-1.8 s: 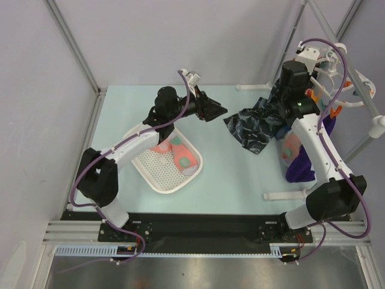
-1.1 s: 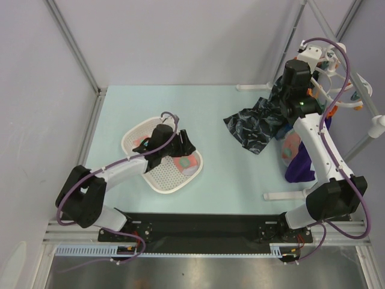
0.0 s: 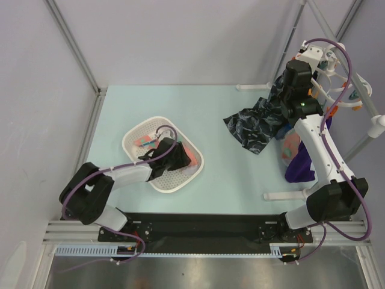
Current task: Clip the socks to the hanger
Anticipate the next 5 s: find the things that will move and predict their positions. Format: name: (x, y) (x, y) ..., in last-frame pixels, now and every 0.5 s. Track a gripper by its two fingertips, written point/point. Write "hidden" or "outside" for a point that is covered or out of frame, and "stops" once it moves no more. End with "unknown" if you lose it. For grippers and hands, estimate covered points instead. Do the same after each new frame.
pink sock with green dots: (173, 151) (173, 151) (173, 151) (175, 147) (177, 140) (210, 121) (250, 113) (263, 122) (265, 121) (269, 122) (270, 123)
robot's left gripper: (179, 163)/(189, 160) (150, 143)/(163, 130) (148, 151)/(153, 135) (147, 144)/(147, 142) (159, 122)/(159, 122) (211, 100)/(211, 100) (249, 100)/(249, 100) (266, 109)/(266, 109) (269, 104)/(269, 104) (276, 106)/(276, 106) (279, 108)/(279, 108)

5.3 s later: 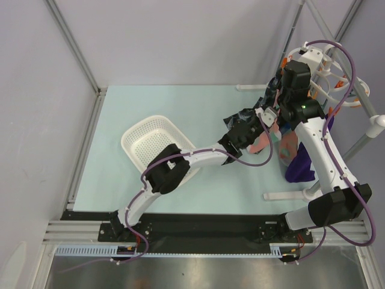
pink sock with green dots: (271, 123) (271, 123) (271, 123) (271, 123) (271, 123) (271, 123) (273, 121) (278, 118) (279, 118) stops
robot's left gripper: (279, 108)/(279, 108) (280, 106)/(280, 106) (279, 106)/(279, 106) (279, 106)/(279, 106) (279, 106)/(279, 106) (279, 106)/(279, 106) (280, 101)/(280, 101) (283, 100)/(283, 100) (284, 100)/(284, 100) (285, 99)/(285, 99) (281, 97)/(289, 104)
robot's right gripper: (289, 77)/(294, 79) (288, 77)/(293, 79) (288, 77)/(293, 79) (288, 77)/(293, 79) (288, 77)/(293, 79) (287, 77)/(292, 79) (287, 77)/(292, 79) (287, 77)/(292, 79) (286, 77)/(292, 79) (279, 78)/(291, 82) (275, 79)/(294, 85)

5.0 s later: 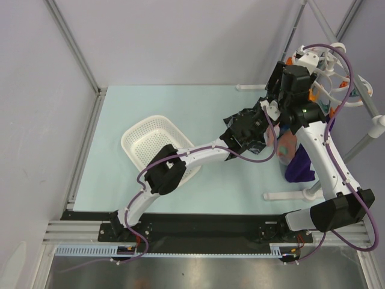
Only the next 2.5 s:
robot's left gripper: (281, 97)/(289, 104) (262, 100)/(276, 115) (239, 88)/(252, 102) (200, 94)/(216, 106) (150, 147)/(158, 157) (166, 163)/(167, 171)
robot's right gripper: (275, 79)/(294, 85) (271, 83)/(295, 90) (262, 96)/(286, 100) (233, 139)/(253, 138) (246, 157)/(261, 159) (242, 168)/(252, 173)

